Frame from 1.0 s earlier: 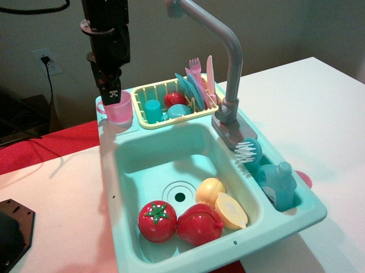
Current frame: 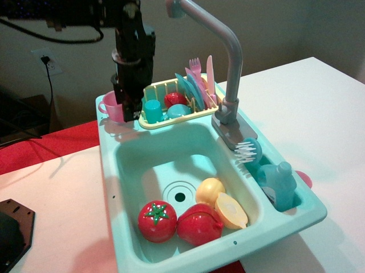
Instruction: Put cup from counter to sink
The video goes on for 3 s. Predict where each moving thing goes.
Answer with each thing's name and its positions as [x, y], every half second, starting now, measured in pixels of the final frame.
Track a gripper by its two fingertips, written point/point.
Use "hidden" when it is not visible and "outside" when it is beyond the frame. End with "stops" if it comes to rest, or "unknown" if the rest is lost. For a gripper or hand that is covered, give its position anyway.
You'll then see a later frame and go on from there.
pink cup: [117, 106] [122, 106] [132, 101] [144, 106] [160, 150] [165, 173] [161, 169]
black robot gripper: [132, 120]/[125, 105] [132, 124]/[129, 116] [143, 119]/[139, 112] [156, 127]/[151, 119] [174, 185]/[168, 169] [179, 207]/[170, 190] [175, 201]/[165, 185]

